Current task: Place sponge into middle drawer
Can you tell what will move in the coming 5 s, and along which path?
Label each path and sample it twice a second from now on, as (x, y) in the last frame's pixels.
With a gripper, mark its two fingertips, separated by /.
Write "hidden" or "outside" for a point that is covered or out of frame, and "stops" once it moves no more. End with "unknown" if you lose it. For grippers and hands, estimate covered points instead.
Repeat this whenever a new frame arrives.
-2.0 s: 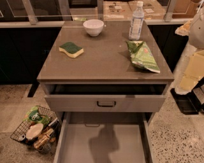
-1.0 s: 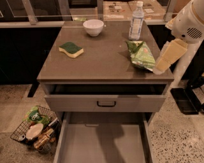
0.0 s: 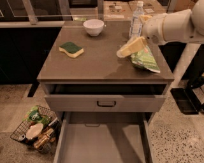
green and yellow sponge: (71, 50) (71, 50) (71, 50) (71, 50) (71, 50) (71, 50) (71, 50) (70, 50) (68, 49) stops
robot gripper: (119, 54)/(140, 18) (116, 50)/(139, 12) (107, 49)/(129, 14) (94, 49)/(116, 19) (82, 50)/(103, 24) (75, 54)/(96, 31) (69, 58)/(88, 37) (65, 57)/(79, 42) (66, 56)/(73, 45) stops

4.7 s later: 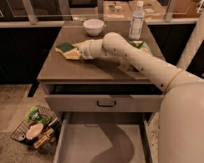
green and yellow sponge: (67, 49) (68, 48) (69, 46) (73, 50) (82, 65) (97, 82) (109, 98) (116, 113) (118, 121) (119, 125) (117, 133)
robot gripper: (65, 56)/(72, 46) (66, 54)/(73, 44) (67, 54)/(75, 42) (72, 59)/(80, 45) (81, 75)/(88, 59) (98, 92)/(103, 75) (111, 109)/(114, 91) (119, 124)/(121, 105) (122, 131)/(122, 113) (123, 135)/(123, 118) (121, 143)/(121, 126)

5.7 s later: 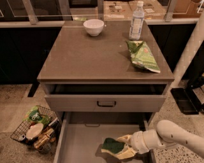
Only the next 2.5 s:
green and yellow sponge: (113, 147) (105, 151) (96, 154) stops
robot gripper: (117, 156)/(117, 140) (108, 159)/(109, 143) (100, 162)/(100, 146) stops

